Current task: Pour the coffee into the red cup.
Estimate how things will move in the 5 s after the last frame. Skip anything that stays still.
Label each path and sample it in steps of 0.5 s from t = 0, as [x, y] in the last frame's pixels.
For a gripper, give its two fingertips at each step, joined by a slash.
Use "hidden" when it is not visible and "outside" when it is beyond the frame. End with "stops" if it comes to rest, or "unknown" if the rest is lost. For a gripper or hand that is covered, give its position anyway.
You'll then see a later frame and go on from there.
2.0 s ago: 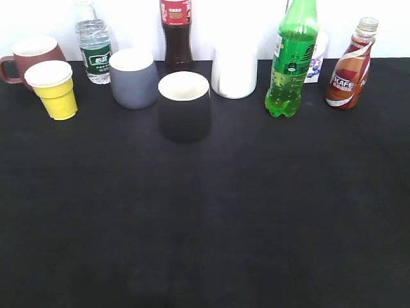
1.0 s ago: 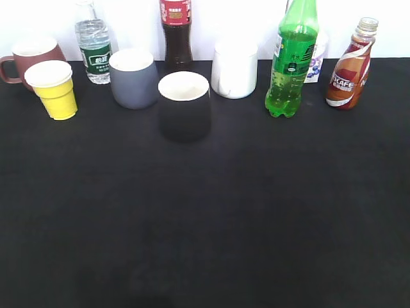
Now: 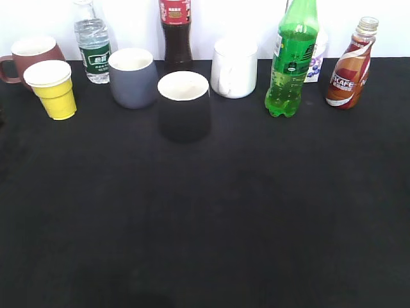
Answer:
red mug: [37, 64] [37, 64] [37, 64] [38, 63] [34, 58] [16, 43] [9, 37] [39, 57] [68, 77] [90, 91] [90, 91]
robot's left gripper: outside outside/[4, 84] outside/[10, 73] outside/[19, 67] [13, 65]/[17, 65] outside outside [58, 70]/[62, 72] stops
robot's right gripper: outside outside outside outside outside outside outside outside outside outside [373, 81]/outside

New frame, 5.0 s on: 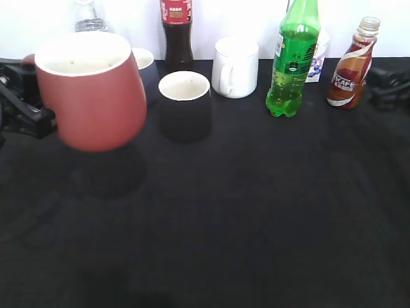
red mug: [90, 91] [89, 87] [89, 85] [89, 85] [89, 85] [91, 87] [102, 97] [121, 110] [131, 124] [127, 119] [127, 119]
Nescafe coffee bottle: [352, 67] [353, 67] [354, 66] [355, 65] [369, 58] [389, 47] [312, 31] [200, 16] [192, 16] [185, 22] [180, 25]
robot's left gripper: [58, 70]/[62, 72] [58, 69]/[62, 71] [57, 64]/[62, 66] [57, 64]/[62, 66] [57, 64]/[62, 66] [57, 64]/[62, 65] [66, 67]/[71, 70] [104, 100]/[108, 102] [101, 98]/[104, 100] [102, 92]/[106, 95] [98, 90]/[102, 92]
robot's right gripper: [376, 78]/outside [351, 86]/[391, 85] [336, 82]/[370, 81] [328, 84]/[357, 83] [341, 68]/[370, 67] [360, 62]/[397, 51] [245, 68]/[276, 52] [163, 44]/[189, 21] [173, 29]/outside [178, 31]/outside [179, 26]/outside

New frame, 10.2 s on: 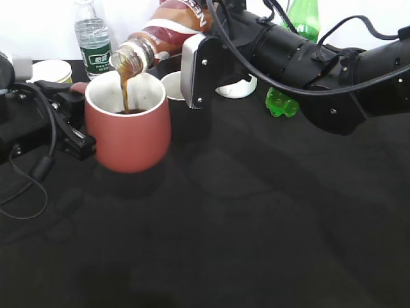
red mug: [126, 121] [126, 121] [127, 121] [127, 121] [127, 119] [86, 85] [45, 51] [21, 29] [19, 23] [31, 59] [34, 65]
Nescafe coffee bottle: [176, 27] [176, 27] [176, 27] [176, 27] [177, 25] [185, 17] [194, 8] [199, 3] [199, 3] [199, 5] [199, 8]
robot's left gripper: [97, 92]/[101, 94] [97, 92]/[101, 94] [98, 92]/[101, 94] [98, 92]/[102, 94] [98, 89]/[102, 91] [98, 85]/[101, 87] [63, 59]/[67, 61] outside outside [9, 65]/[13, 65] [3, 68]/[18, 67]
robot's right gripper: [178, 24]/outside [178, 24]/outside [178, 24]/outside [178, 22]/outside [177, 24]/outside [167, 22]/outside [164, 11]/outside [164, 13]/outside [164, 13]/outside [165, 14]/[195, 1] [166, 20]/[196, 6]

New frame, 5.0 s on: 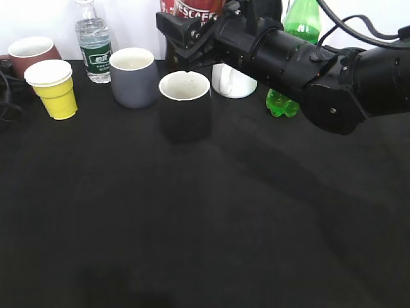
Nescafe coffee bottle: [199, 8] [200, 11] [255, 16] [403, 22] [372, 46] [342, 65] stops
robot's left gripper: [3, 68]/[18, 67] outside outside outside outside outside outside outside/[3, 76] outside outside outside
robot's right gripper: [166, 20]/[196, 6] [167, 25]/[197, 11] [216, 39]/[249, 26] [385, 32]/outside [336, 62]/[364, 59] [319, 82]/[345, 78] [325, 87]/[357, 81] [353, 82]/[388, 76] [327, 153]/[364, 143] outside outside

